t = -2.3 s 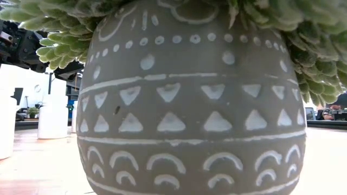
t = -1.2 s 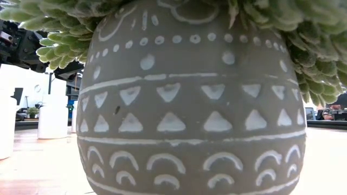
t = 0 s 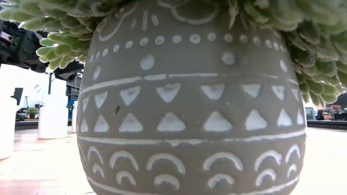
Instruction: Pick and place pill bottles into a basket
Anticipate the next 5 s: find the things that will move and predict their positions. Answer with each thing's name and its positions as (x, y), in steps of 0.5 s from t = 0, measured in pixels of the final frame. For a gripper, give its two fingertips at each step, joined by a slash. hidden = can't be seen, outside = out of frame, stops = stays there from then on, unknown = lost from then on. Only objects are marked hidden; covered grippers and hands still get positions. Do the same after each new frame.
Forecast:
robot's right gripper: (273, 43)/(265, 47) (273, 43)/(265, 47) (273, 43)/(265, 47) (273, 43)/(265, 46) (272, 14)/(265, 21) outside outside outside outside outside outside

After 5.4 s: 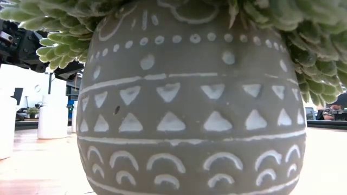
robot's right gripper: outside outside outside (267, 16)/(261, 22) (277, 45)/(268, 51) (286, 73)/(276, 77) (278, 77)/(269, 81) (282, 82)/(273, 85) (285, 80)/(267, 87) (285, 81)/(266, 88) (286, 89)/(266, 95)

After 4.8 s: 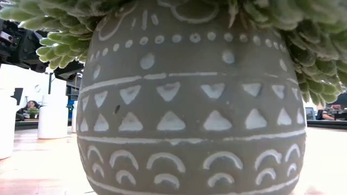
robot's right gripper: (286, 85)/(267, 92) (288, 92)/(268, 98) (286, 92)/(268, 97) (283, 93)/(271, 97) (287, 87)/(276, 91) (270, 52)/(260, 58) (230, 37)/(221, 45) (192, 33)/(182, 40) (180, 51)/(171, 57) (186, 79)/(175, 83) (188, 85)/(176, 89)

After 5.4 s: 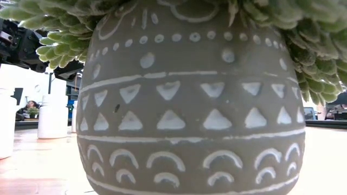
robot's right gripper: (180, 67)/(165, 73) (197, 36)/(181, 47) (207, 61)/(197, 67) (209, 79)/(209, 83) (210, 85)/(216, 87) (212, 90)/(218, 92) (215, 98)/(221, 100) (215, 101)/(220, 102) (215, 108)/(219, 109) (216, 101)/(220, 102) (207, 86)/(210, 89)

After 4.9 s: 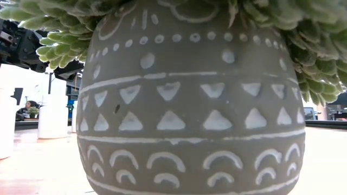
robot's right gripper: (210, 90)/(212, 92) (205, 74)/(207, 78) (203, 62)/(205, 67) (195, 52)/(197, 58) (182, 54)/(184, 60) (173, 70)/(173, 74) (183, 89)/(181, 91) (183, 96)/(182, 98) (184, 96)/(181, 98) (179, 83)/(176, 87) (150, 63)/(148, 68)

